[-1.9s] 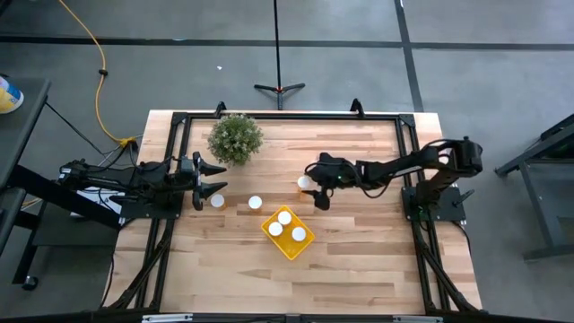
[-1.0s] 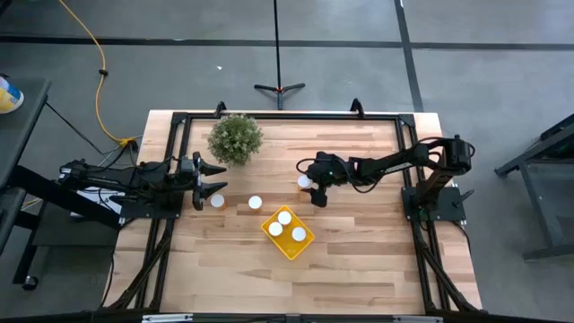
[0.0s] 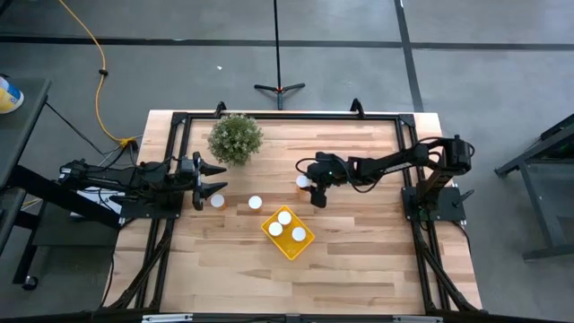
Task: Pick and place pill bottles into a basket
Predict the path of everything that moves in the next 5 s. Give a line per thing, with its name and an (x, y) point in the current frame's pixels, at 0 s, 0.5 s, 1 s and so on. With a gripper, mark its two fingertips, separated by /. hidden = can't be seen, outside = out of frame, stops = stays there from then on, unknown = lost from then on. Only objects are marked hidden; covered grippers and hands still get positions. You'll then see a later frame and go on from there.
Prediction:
orange pill bottle with white cap: (303, 184) (288, 189) (284, 214) (286, 236) (289, 241) (290, 242) stops
robot's right gripper: (300, 188)/(302, 178) (288, 195)/(286, 184) (285, 221)/(281, 209) (287, 243)/(283, 231) (292, 252)/(286, 240) (291, 250)/(287, 238) (290, 252)/(286, 240) (291, 254)/(286, 242) (293, 252)/(288, 238) (301, 241)/(297, 227) (323, 224)/(319, 208)

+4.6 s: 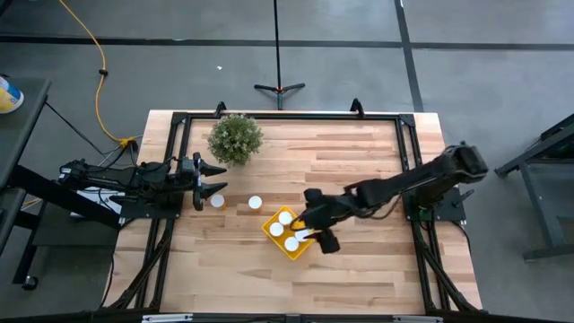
robot's left gripper: (226, 170)/(227, 184) (226, 172)/(228, 186) (230, 179)/(231, 197) (228, 190)/(231, 208) (218, 194)/(223, 211) (213, 192)/(219, 209) (214, 189)/(220, 207) (216, 190)/(219, 208) (218, 194)/(220, 212) (221, 195)/(222, 211) (220, 199)/(222, 212)
robot's right gripper: (304, 238)/(300, 223) (325, 215)/(322, 199) (328, 197)/(329, 181) (328, 197)/(328, 181) stops

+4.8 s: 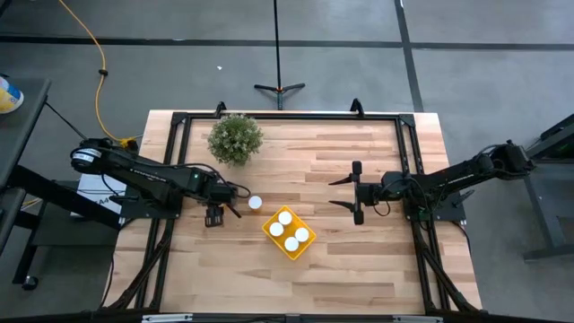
orange pill bottle with white cap: (221, 203) (231, 201) (242, 199) (243, 199) (243, 199) (243, 199) (245, 199) (249, 201) (253, 210) (254, 215) (254, 215)
robot's left gripper: (221, 198)/(222, 211) (223, 198)/(224, 211) (246, 192)/(247, 206) (247, 192)/(247, 206) (247, 192)/(247, 207) (249, 191)/(249, 207) (252, 192)/(251, 207) (256, 192)/(255, 208) (260, 192)/(259, 208) (259, 195)/(258, 205) (248, 192)/(248, 207)
robot's right gripper: (328, 201)/(328, 185) (328, 201)/(328, 185) (327, 201)/(327, 185) (287, 205)/(285, 187) (262, 209)/(259, 192) (261, 207)/(259, 190) (256, 210)/(253, 193) (255, 210)/(251, 192) (255, 211)/(251, 194) (256, 211)/(252, 195) (266, 200)/(264, 185)

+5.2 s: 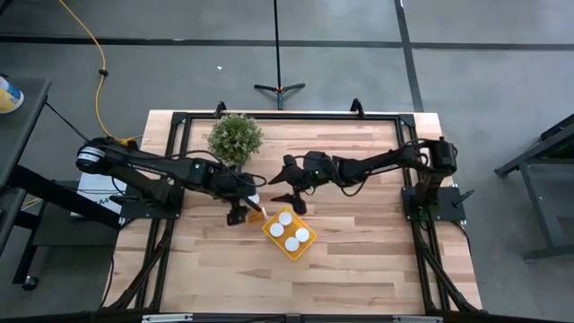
robot's left gripper: (248, 191)/(250, 211) (250, 213)/(253, 231) (253, 211)/(256, 228) (257, 213)/(262, 229) (257, 215)/(262, 231) (260, 215)/(264, 231) (260, 217)/(263, 229) (255, 219)/(258, 231) (250, 219)/(252, 232) (246, 220)/(249, 233) (262, 220)/(263, 234)
robot's right gripper: (271, 199)/(268, 184) (273, 201)/(271, 186) (275, 202)/(272, 187) (275, 202)/(272, 187) (276, 202)/(273, 188) (276, 203)/(273, 188) (276, 203)/(273, 188) (276, 202)/(273, 188) (276, 202)/(274, 187) (279, 195)/(277, 180) (309, 204)/(306, 188)

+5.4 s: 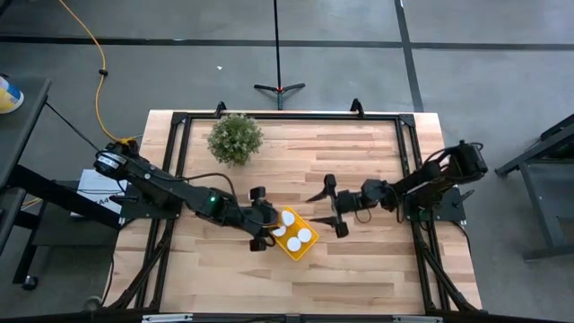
orange pill bottle with white cap: (282, 218) (283, 213) (282, 210) (282, 202) (285, 201) (287, 200) (287, 200) (288, 200) (290, 206) (293, 212) (295, 217)
robot's left gripper: (278, 213)/(279, 228) (278, 207)/(279, 222) (278, 205)/(279, 220) (279, 197)/(281, 211) (283, 196)/(284, 211) (284, 196)/(286, 211) (285, 197)/(286, 212) (285, 197)/(286, 212) (284, 193)/(286, 217) (263, 185)/(266, 207) (257, 183)/(259, 201)
robot's right gripper: (309, 220)/(306, 203) (296, 222)/(291, 206) (290, 219)/(286, 203) (287, 211)/(285, 194) (286, 209)/(283, 192) (287, 208)/(283, 192) (286, 208)/(283, 192) (286, 206)/(283, 193) (286, 205)/(283, 193) (289, 209)/(287, 197) (298, 227)/(294, 216)

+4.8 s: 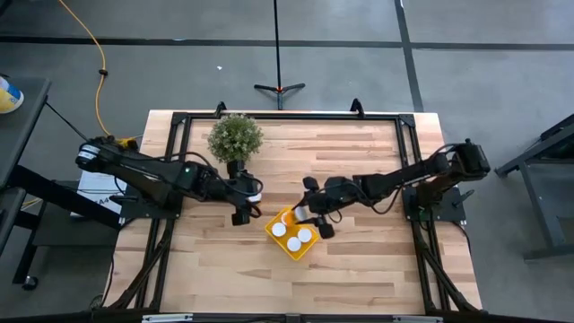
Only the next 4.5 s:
orange pill bottle with white cap: (294, 216) (296, 219) (298, 221) (294, 223) (297, 226) (298, 225) (298, 223) (296, 226) (294, 230) (293, 231)
robot's right gripper: (295, 222)/(292, 210) (299, 228)/(296, 216) (298, 229)/(294, 217) (293, 230)/(289, 219) (296, 232)/(292, 221) (300, 231)/(295, 220) (300, 230)/(296, 219) (301, 228)/(296, 218) (301, 230)/(295, 216) (307, 225)/(300, 212)

